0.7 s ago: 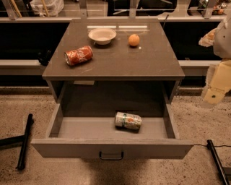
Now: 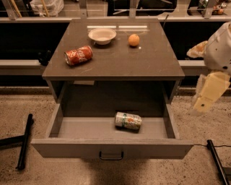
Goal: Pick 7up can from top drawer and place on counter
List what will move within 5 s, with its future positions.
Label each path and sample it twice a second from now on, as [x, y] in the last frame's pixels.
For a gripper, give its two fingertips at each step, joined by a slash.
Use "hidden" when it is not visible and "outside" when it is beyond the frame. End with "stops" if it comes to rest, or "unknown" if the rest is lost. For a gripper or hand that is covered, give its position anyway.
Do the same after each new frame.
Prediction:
robot gripper with yellow fingers: [194, 113]/[187, 54] [171, 129]/[164, 71] [162, 135]/[156, 82] [160, 138]/[154, 89] [154, 137]/[151, 92] [149, 134]/[148, 92] [143, 133]/[143, 92] [137, 132]/[137, 93] [130, 131]/[132, 94] [127, 132]/[128, 100] [125, 127]/[125, 110]

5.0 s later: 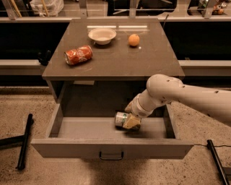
silver and green 7up can: [128, 121] [134, 114] [140, 107] [148, 97] [152, 89] [154, 80] [152, 64] [144, 55] [138, 53] [135, 54] [136, 52]
robot gripper with yellow fingers: [125, 127]/[125, 110] [131, 120]/[131, 103] [137, 112]/[137, 96] [144, 103]/[145, 86] [149, 96]/[150, 78] [150, 88]/[151, 70] [149, 71]/[150, 53] [141, 60]/[143, 45] [135, 57]/[137, 43] [132, 57]/[133, 44] [132, 56]/[134, 43]

